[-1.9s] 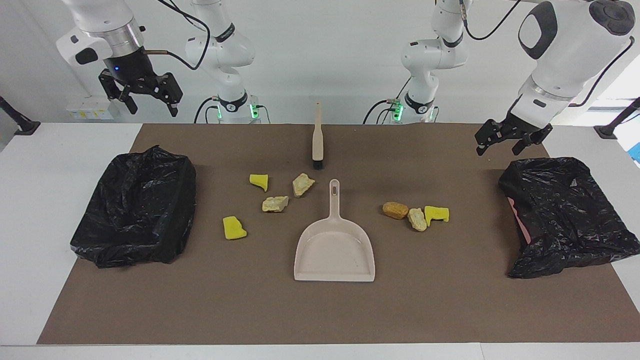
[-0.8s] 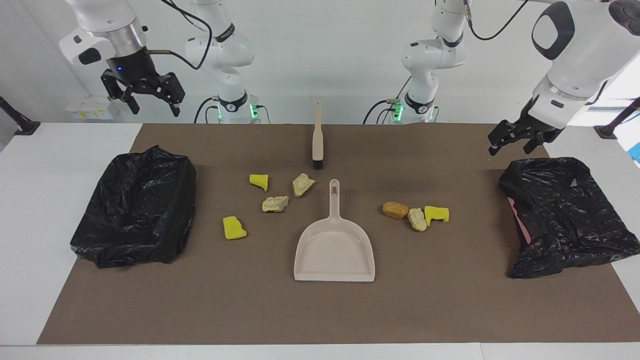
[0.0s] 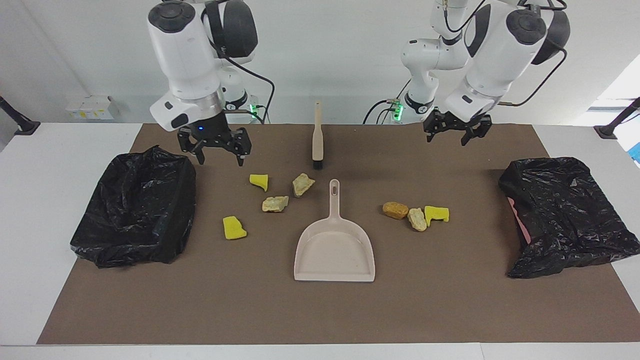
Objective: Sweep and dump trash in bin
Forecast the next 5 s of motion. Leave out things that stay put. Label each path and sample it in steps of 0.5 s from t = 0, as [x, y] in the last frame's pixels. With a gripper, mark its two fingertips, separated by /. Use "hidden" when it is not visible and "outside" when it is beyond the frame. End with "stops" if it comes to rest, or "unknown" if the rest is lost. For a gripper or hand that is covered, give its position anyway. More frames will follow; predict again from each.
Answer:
beige dustpan: [334, 246] [334, 246] [334, 246] [334, 246] [334, 246] [335, 246] [341, 244] [327, 231] [330, 218] [336, 214] [341, 211]
beige hand brush: [318, 140] [318, 140] hidden hidden [318, 140] [318, 140] hidden [360, 163] [408, 185] [455, 198] [451, 201]
robot's left gripper: [431, 140]/[463, 143] [377, 132]/[404, 136] [332, 128]/[355, 132] [307, 122]/[329, 125] [306, 123]/[323, 125] [313, 124]/[320, 125] [324, 128]/[330, 128] [348, 144]/[354, 143] [395, 166]/[402, 165] [445, 178]/[452, 177] [440, 182]/[447, 181]
robot's right gripper: [204, 162]/[239, 164] [261, 175]/[294, 177] [290, 192]/[321, 195] [317, 200]/[346, 202] [324, 202]/[347, 203] [331, 199]/[341, 199] [324, 196]/[333, 194] [289, 188]/[298, 183] [282, 194]/[287, 187] [293, 203]/[295, 195] [297, 204]/[298, 196]

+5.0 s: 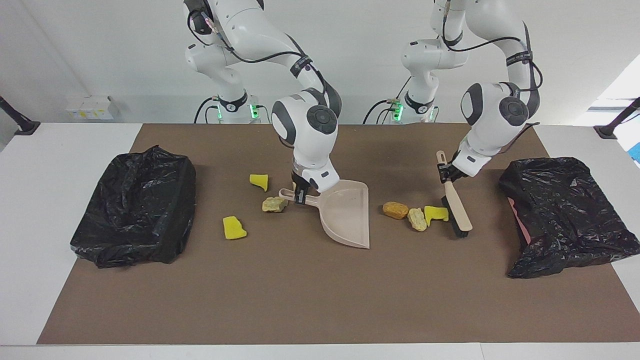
beige dustpan: [341, 211] [342, 211] [341, 210] [341, 210] [341, 210] [341, 210] [341, 210] [341, 210] [340, 211] [335, 213] [295, 217]
beige hand brush: [456, 201] [401, 196] [379, 195] [390, 202] [411, 212] [372, 204] [386, 207] [396, 216] [391, 212] [394, 208] [391, 202]
brown bread roll: [395, 210] [381, 210] [355, 199] [339, 193] [338, 193] [338, 193] [338, 193] [338, 193] [337, 194] [334, 194] [297, 197]
croissant piece: [417, 219] [398, 234] [399, 242] [399, 246] [391, 246] [381, 243] [380, 241] [378, 241] [361, 234] [341, 228] [301, 234]
yellow sponge piece: [436, 214] [396, 220] [367, 221] [350, 221] [350, 221] [340, 217] [336, 215] [336, 215] [333, 213] [325, 212] [283, 216]
robot's left gripper: [442, 182]/[449, 181] [390, 181]/[396, 180] [354, 171]/[361, 171] [382, 181]/[389, 181] [412, 197]/[419, 197] [373, 181]/[380, 184] [384, 182]/[391, 184] [404, 198]/[412, 200] [377, 180]/[384, 182] [395, 187]/[402, 187] [381, 180]/[388, 180]
robot's right gripper: [297, 204]/[298, 196] [297, 205]/[298, 197] [296, 205]/[297, 197] [296, 205]/[297, 197] [295, 205]/[296, 197] [295, 205]/[296, 197] [295, 205]/[296, 197] [295, 205]/[296, 197] [295, 205]/[296, 197] [292, 205]/[294, 197] [241, 207]/[245, 198]

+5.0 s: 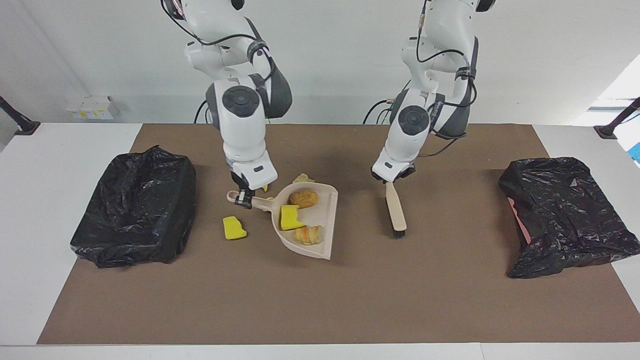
beige dustpan: [302, 218] [224, 205] [149, 190] [109, 181] [110, 185] [104, 178] [100, 169] [159, 190] [230, 208] [287, 235] [327, 251]
beige hand brush: [395, 205] [352, 173] [338, 158] [338, 158] [338, 158] [338, 158] [338, 158] [338, 158] [338, 158] [338, 158] hidden
brown bread roll: [304, 198] [231, 185] [158, 170] [116, 161] [150, 174] [160, 186] [161, 185] hidden [161, 185] stops
croissant piece: [308, 235] [231, 222] [153, 204] [115, 197] [126, 204] [146, 226] [143, 233] stops
yellow sponge piece: [290, 217] [212, 205] [136, 189] [97, 179] [112, 184] [138, 182] [138, 184] hidden [136, 183] stops
robot's left gripper: [385, 182]/[392, 182] [345, 154]/[351, 154] [333, 143]/[348, 143] [357, 163]/[382, 163] [399, 175]/[427, 177] [455, 160]/[487, 165] [472, 150]/[507, 156] [478, 145]/[512, 150] [484, 143]/[519, 145] stops
robot's right gripper: [249, 207]/[252, 198] [166, 195]/[171, 186] [87, 179]/[93, 171] [38, 163]/[45, 154] [49, 156]/[56, 148] [47, 144]/[53, 135] [42, 129]/[49, 121] [102, 153]/[109, 146] [188, 165]/[197, 160] [260, 184]/[271, 182] [319, 202]/[329, 202]

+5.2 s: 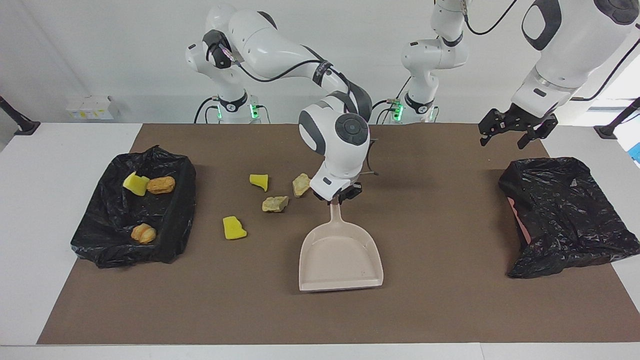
beige hand brush: hidden hidden hidden hidden [338, 158] [338, 158] [338, 158] [338, 158] [337, 158] [325, 154] [282, 148]
robot's left gripper: [485, 143]/[520, 145] [485, 143]/[520, 145] [484, 144]/[520, 146] [482, 148]/[517, 150] [466, 155]/[501, 159] [429, 169]/[462, 173] [385, 195]/[416, 199] [349, 211]/[378, 214] [341, 211]/[370, 214] [339, 209]/[367, 212] [335, 206]/[362, 208]
robot's right gripper: [329, 203]/[338, 203] [339, 203]/[348, 203] [337, 202]/[352, 202] [326, 190]/[355, 190] [312, 157]/[343, 158] [317, 148]/[344, 149] [322, 131]/[346, 133] [325, 129]/[347, 131] [332, 130]/[341, 130] [331, 130]/[338, 131] [295, 113]/[302, 115]

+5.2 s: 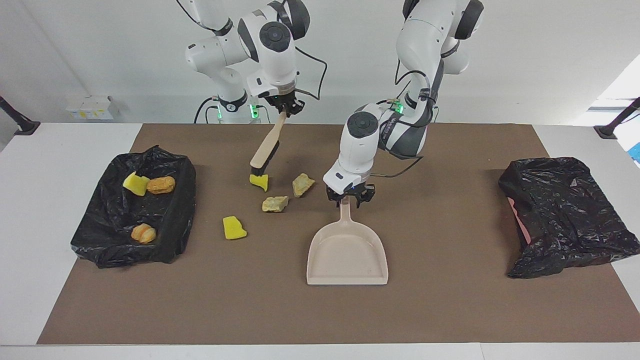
beige dustpan: [347, 251] [352, 251] [359, 243] [357, 237] [357, 227] [356, 210] [352, 201] stops
beige hand brush: [267, 146] [243, 146] [251, 153] [267, 168] [280, 179] [286, 179] [296, 175] [317, 170] [325, 176] [311, 190] [284, 207]
yellow sponge piece: [259, 181] [259, 181] [259, 181] [276, 188] [293, 195] [304, 197] [313, 196] [336, 192] [351, 195] stops
croissant piece: [302, 185] [302, 185] [302, 185] [304, 186] [309, 188] [317, 189] [317, 186] [333, 181] [343, 182] stops
pale bread chunk: [275, 204] [275, 204] [275, 204] [282, 209] [291, 212] [303, 213] [308, 214] stops
robot's left gripper: [338, 206]/[357, 206] [347, 203]/[357, 204] [373, 196]/[382, 199] [388, 198]/[396, 204] [399, 200]/[404, 207] [399, 197]/[401, 205] [396, 190]/[397, 198] stops
robot's right gripper: [282, 113]/[289, 115] [261, 115]/[267, 119] [262, 122]/[268, 125] [271, 137]/[278, 138] [281, 149]/[288, 149] [280, 146]/[287, 146] [281, 146]/[288, 144] [305, 138]/[312, 136] [317, 143]/[324, 140] [294, 162]/[302, 161] [277, 173]/[284, 173]

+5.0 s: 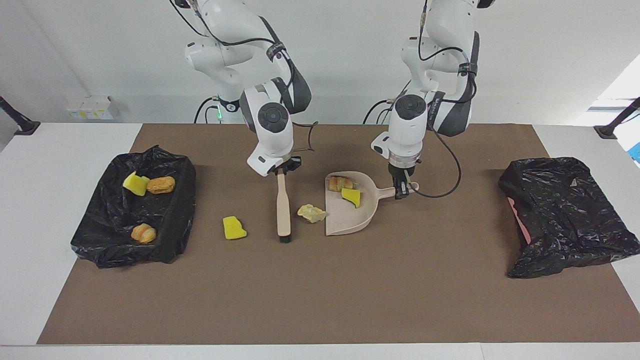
beige dustpan: [354, 201] [353, 206] [354, 211] [363, 212] [393, 208] [444, 203] [481, 199] [440, 208] [386, 216] [360, 216] [357, 213]
beige hand brush: [283, 208] [315, 190] [311, 194] [260, 215] [210, 223] [219, 218] [255, 213] [267, 210] [285, 205] [309, 195] [323, 187]
yellow sponge piece: [351, 196] [349, 200] [352, 204] [363, 206] [392, 201] [442, 195] [480, 192] [440, 201] [389, 209] [367, 211] [368, 212]
croissant piece: [341, 184] [336, 188] [337, 193] [349, 192] [375, 187] [423, 180] [460, 176] [423, 185] [372, 195] [352, 198] [354, 197]
pale bread chunk: [312, 213] [333, 207] [334, 212] [346, 211] [375, 207] [424, 201] [463, 197] [422, 207] [370, 216] [349, 216] [350, 214]
yellow sponge piece: [234, 228] [234, 228] [234, 228] [234, 228] [234, 228] [241, 227] [269, 224] [281, 221] [299, 216] [322, 206] [336, 200]
robot's left gripper: [396, 191]/[398, 199] [394, 193]/[397, 200] [396, 198]/[399, 205] [406, 202]/[409, 210] [437, 197]/[441, 205] [498, 189]/[503, 198] [536, 188]/[542, 196] [492, 196]/[497, 205] [431, 203]/[434, 212] [399, 198]/[402, 205] [400, 200]/[402, 207]
robot's right gripper: [277, 173]/[285, 173] [301, 159]/[308, 157] [303, 160]/[310, 158] [256, 179]/[264, 179] [208, 185]/[216, 186] [218, 181]/[226, 182] [253, 178]/[260, 178] [263, 176]/[271, 176] [278, 174]/[285, 174] [303, 163]/[310, 162] [325, 155]/[332, 154]

